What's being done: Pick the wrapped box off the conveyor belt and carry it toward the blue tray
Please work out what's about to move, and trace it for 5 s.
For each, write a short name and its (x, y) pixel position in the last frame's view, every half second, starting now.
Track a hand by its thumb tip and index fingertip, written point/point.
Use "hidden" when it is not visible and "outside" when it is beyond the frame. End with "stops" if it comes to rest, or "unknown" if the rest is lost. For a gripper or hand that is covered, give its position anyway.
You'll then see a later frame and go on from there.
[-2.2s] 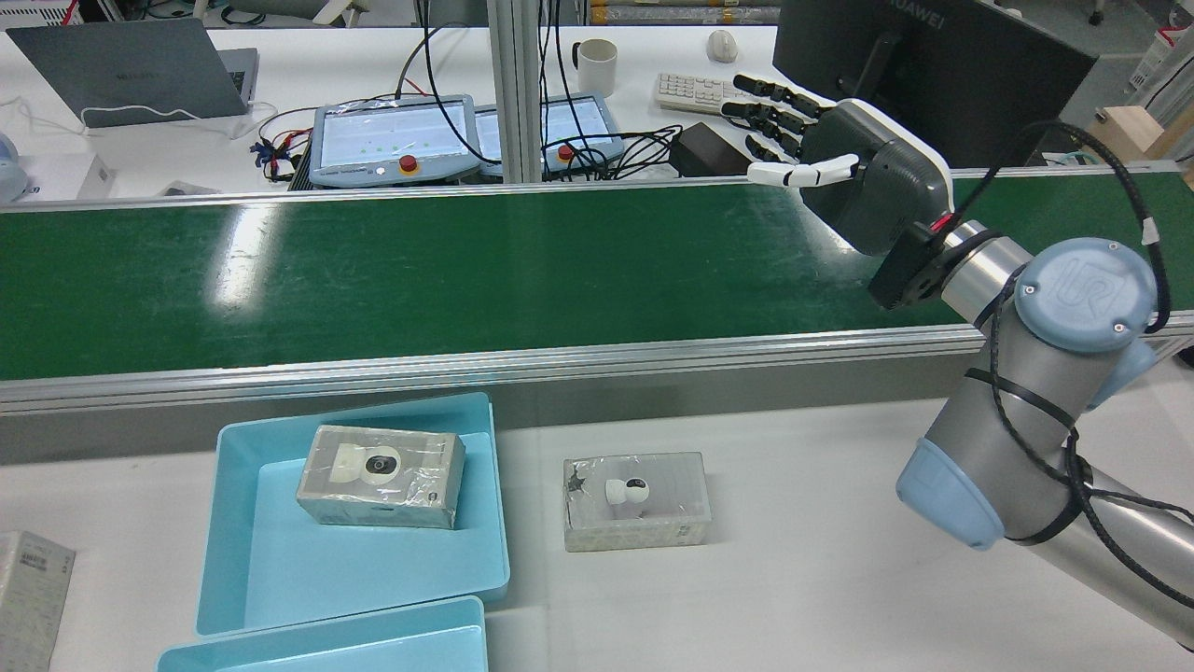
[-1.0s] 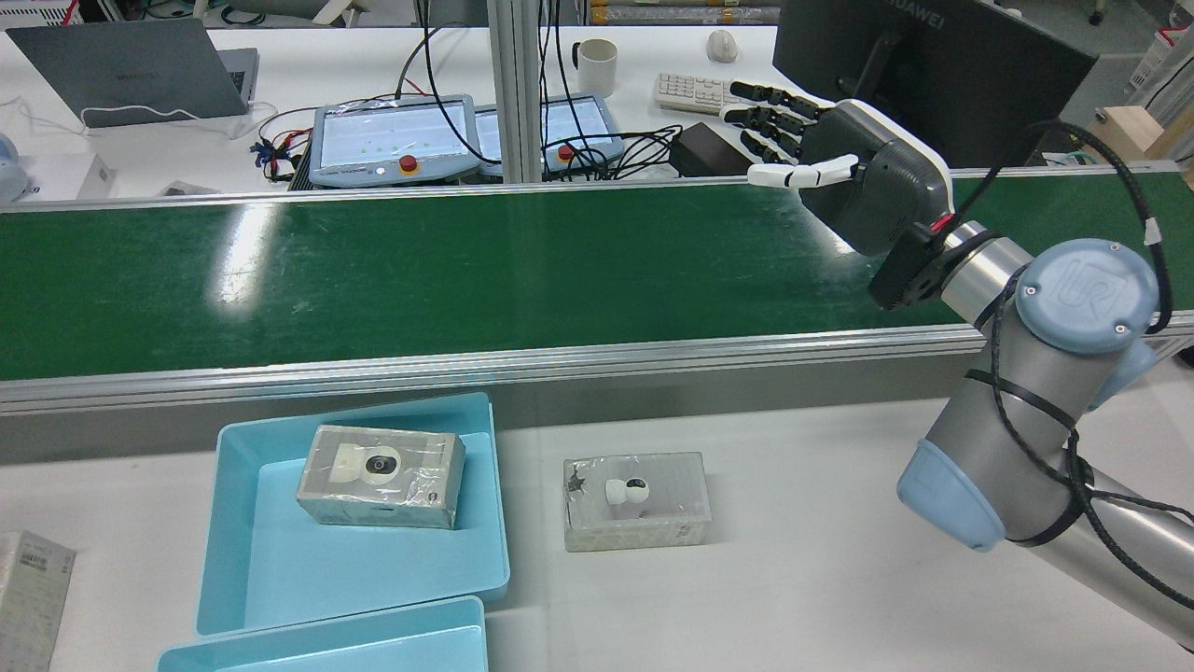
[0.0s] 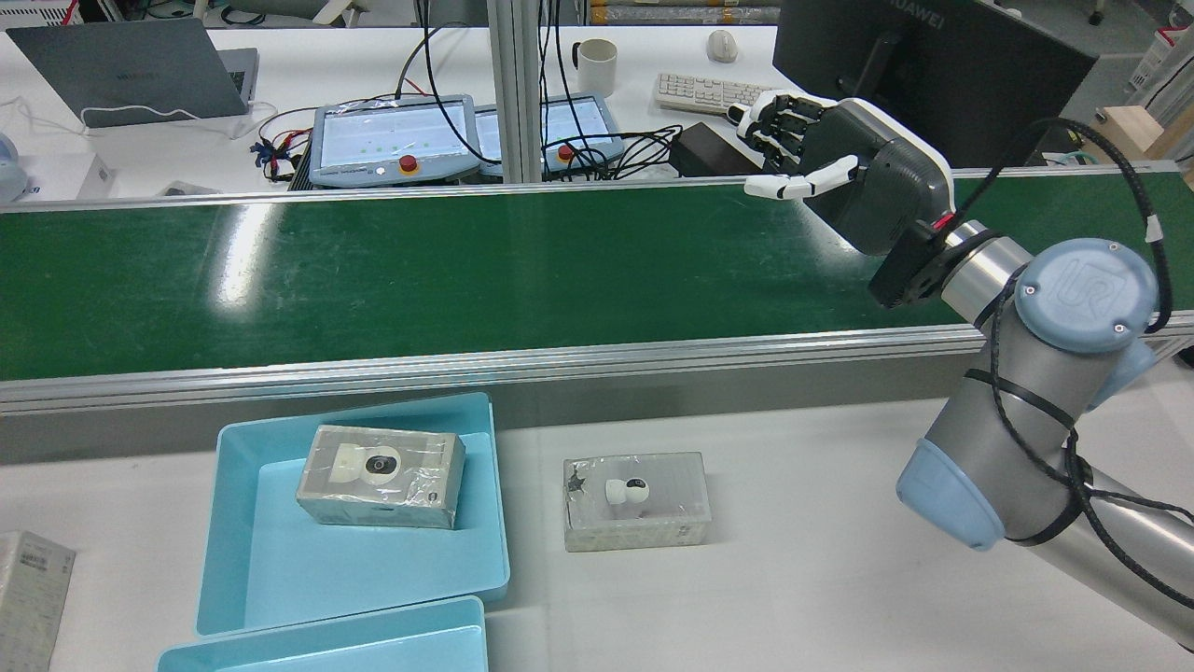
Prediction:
plastic-wrapped white box: hidden hidden hidden (4, 255) (10, 249) (18, 238) (29, 229) (47, 222) (67, 220) (88, 218) (114, 216)
five-fingered robot hand: (746, 185)/(731, 112) (747, 185)/(730, 113) (749, 186)/(729, 114) (750, 189)/(729, 114) (750, 189)/(729, 114) (751, 190)/(731, 116) (756, 190)/(736, 115) (774, 185)/(753, 112) (772, 188)/(752, 116) (775, 184)/(755, 112) (802, 152)/(783, 76)

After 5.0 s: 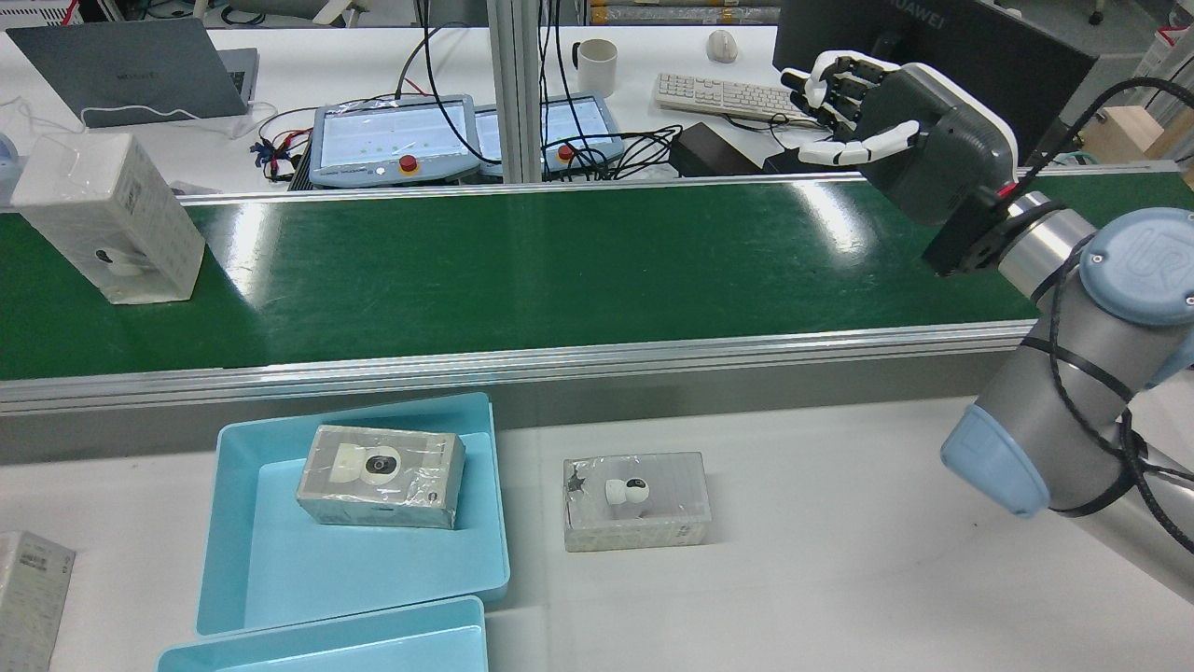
plastic-wrapped white box: (112, 217) (141, 215) (170, 214) (200, 213) (230, 212) (260, 211) (289, 210) (318, 209) (345, 207) (375, 206) (404, 205)
five-fingered robot hand: (800, 153)/(782, 77) (825, 140)/(801, 66) (828, 139)/(803, 68) (797, 150)/(773, 77) (764, 150)/(741, 64) (731, 151)/(709, 51) (745, 154)/(723, 54) (760, 157)/(737, 58) (757, 158)/(731, 60) (741, 162)/(715, 67) (716, 174)/(692, 82)

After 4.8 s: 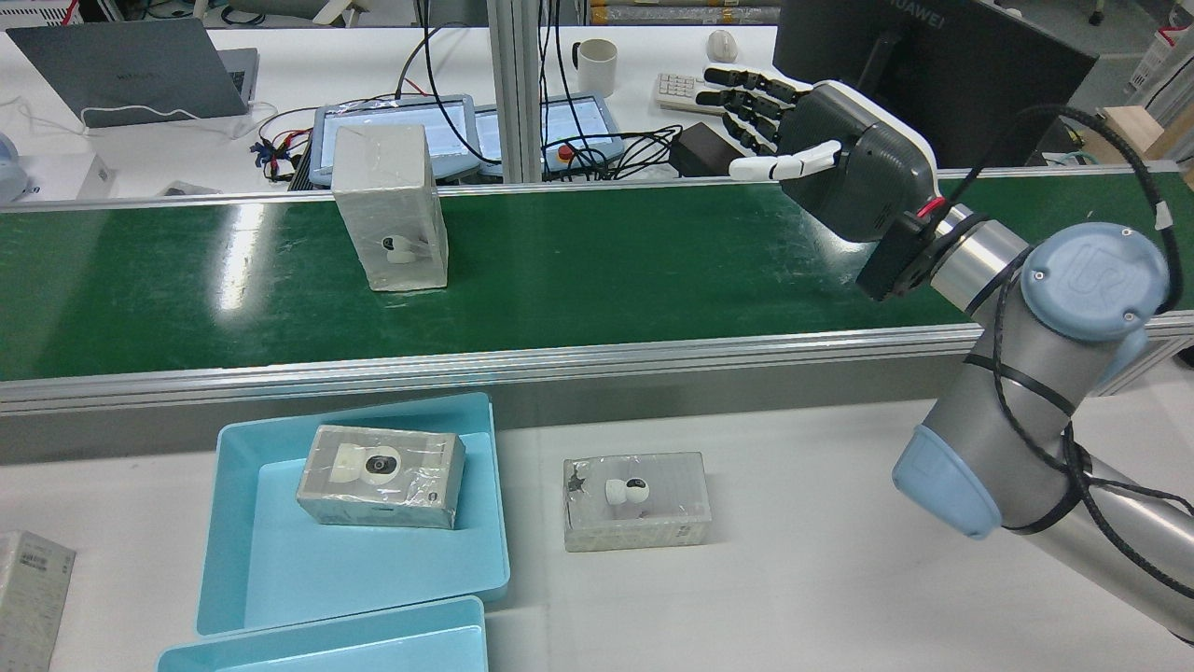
plastic-wrapped white box: (390, 205) (419, 205) (448, 204) (477, 204) (507, 202) (537, 201) (545, 201) (538, 202) (530, 204) (432, 323) (388, 385)
five-fingered robot hand: (731, 168)/(705, 75) (701, 181)/(679, 89) (670, 194)/(652, 103) (639, 207)/(626, 117) (605, 217)/(596, 130) (583, 219)/(576, 132) (557, 222)/(561, 132) (527, 230)/(544, 133) (521, 237)/(530, 124) (427, 366)/(418, 224) (364, 404)/(357, 247)

